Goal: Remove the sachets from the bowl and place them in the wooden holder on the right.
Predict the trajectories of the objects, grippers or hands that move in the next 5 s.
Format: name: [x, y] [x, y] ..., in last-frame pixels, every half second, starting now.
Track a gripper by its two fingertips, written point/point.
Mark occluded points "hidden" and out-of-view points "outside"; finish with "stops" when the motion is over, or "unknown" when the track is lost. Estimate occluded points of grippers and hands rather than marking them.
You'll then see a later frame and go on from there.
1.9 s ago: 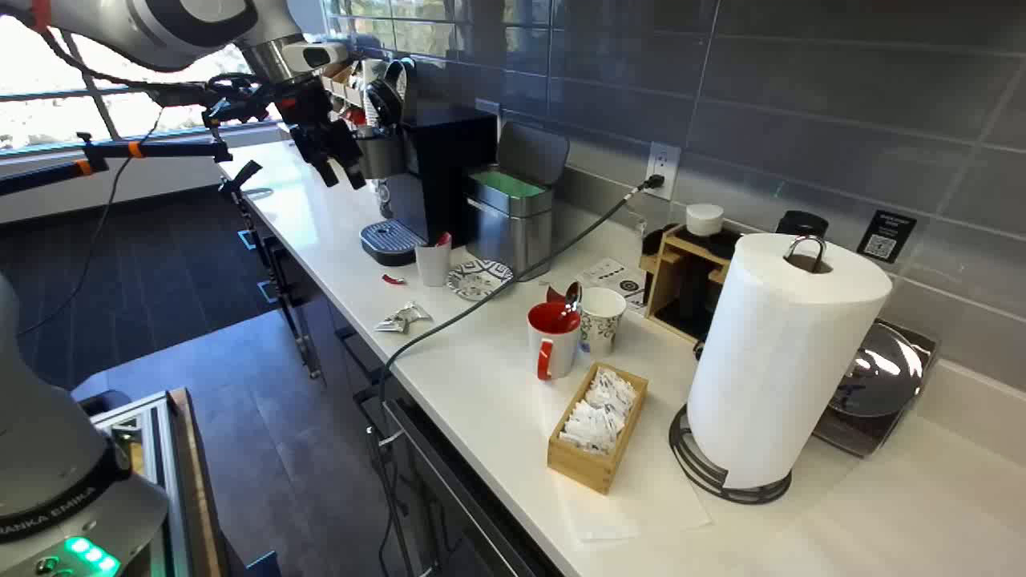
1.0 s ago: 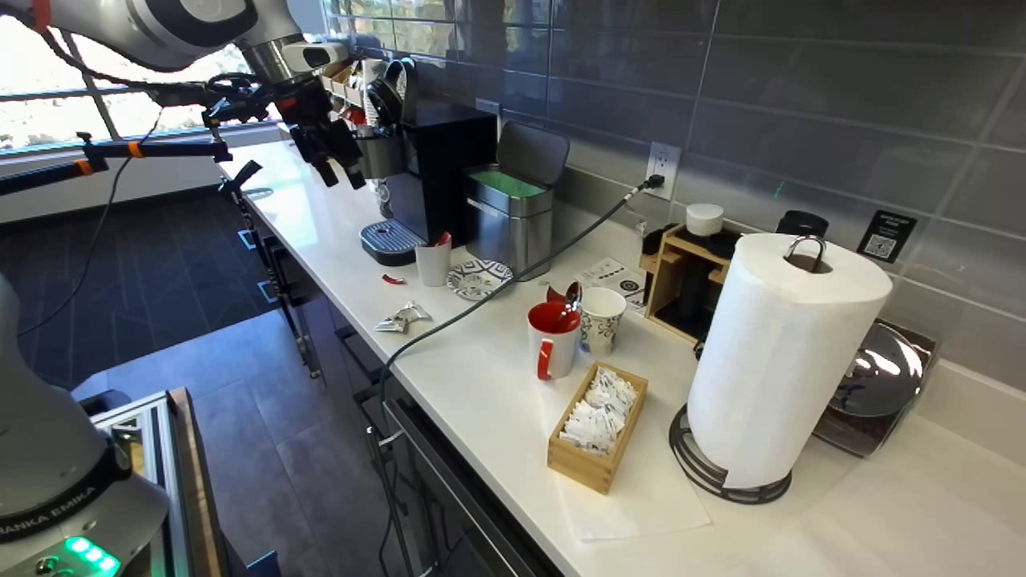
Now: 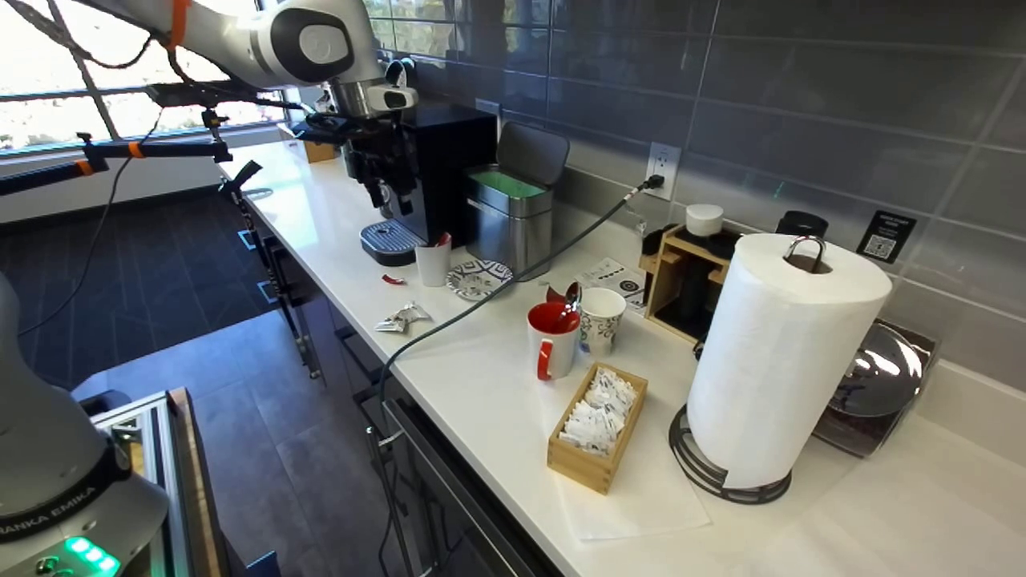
gripper: [408, 213]/[382, 207] [414, 218]/[389, 211] [443, 252]/[416, 242] [462, 259]/[431, 245] [462, 258]/[431, 245] [468, 257]/[436, 244] [487, 261]/[456, 249] [488, 286]/[458, 272] [487, 282]/[456, 269] [486, 280]/[456, 267] [477, 277]/[446, 266]

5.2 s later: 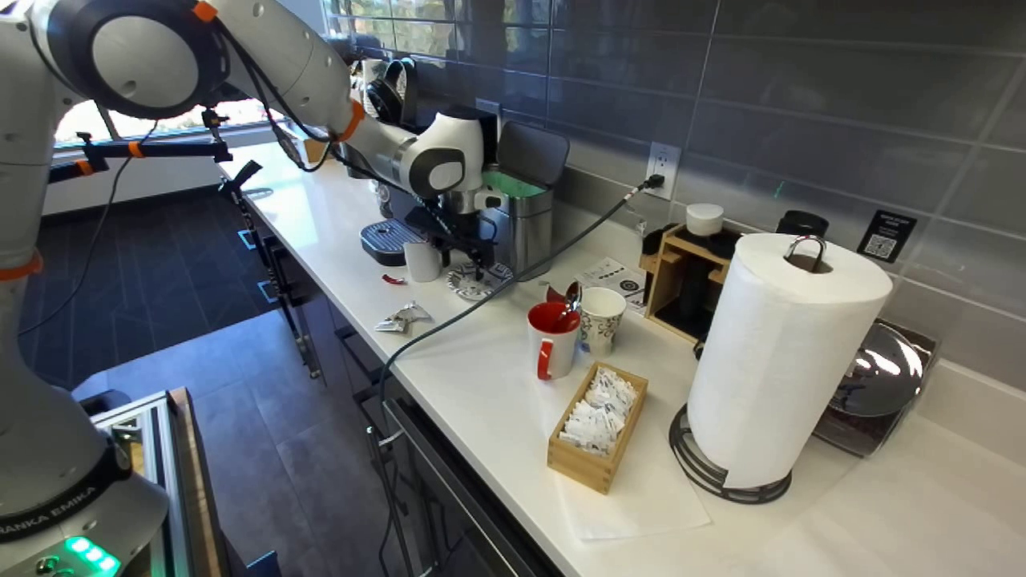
white sachet: [475, 269] [475, 269] [476, 272] [477, 276] [476, 274] [476, 266] [477, 254] [494, 247] [526, 257] [563, 280] [577, 317]
gripper: [479, 279]/[448, 267] [493, 287]/[464, 274] [493, 295]/[468, 282] [490, 293]/[478, 286] [485, 284]/[484, 283] [482, 266]/[481, 266] [483, 257]/[483, 257] [503, 247]/[503, 246] [521, 257]/[520, 256] [562, 266]/[562, 265] [626, 337]/[626, 336]

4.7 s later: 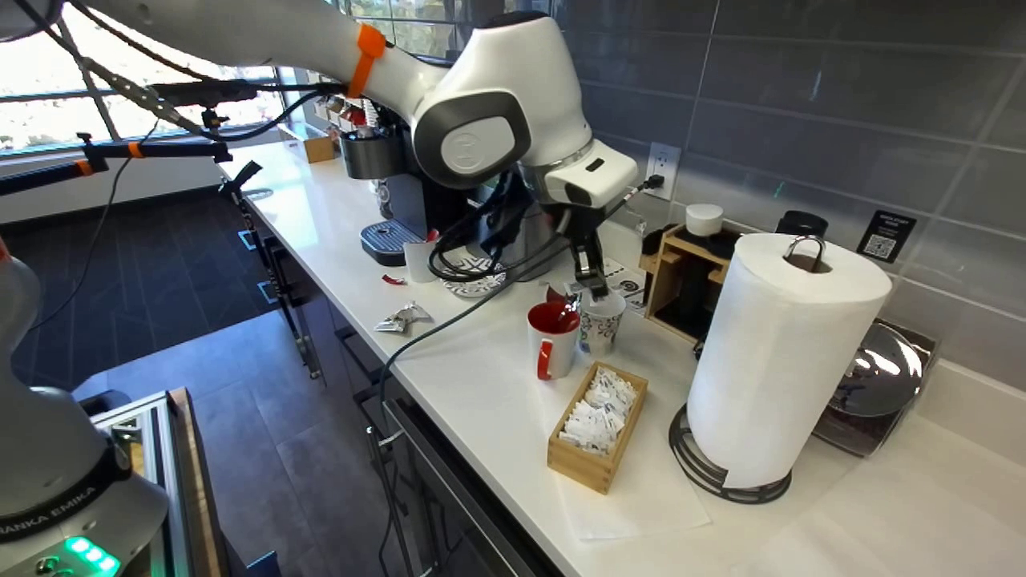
white sachet: [580, 290] [574, 341] [571, 366] [568, 372] [571, 378] [580, 383] [592, 390] [600, 397] [601, 399] stops
gripper: [599, 293]/[599, 292] [613, 370]/[613, 369] [588, 386]/[588, 385] [583, 390]/[583, 389] [581, 399]/[581, 398] [591, 402]/[591, 400] [608, 407]/[608, 406] [616, 417]/[616, 416] [613, 434]/[621, 415] [613, 413]/[625, 379] [603, 400]/[614, 367]

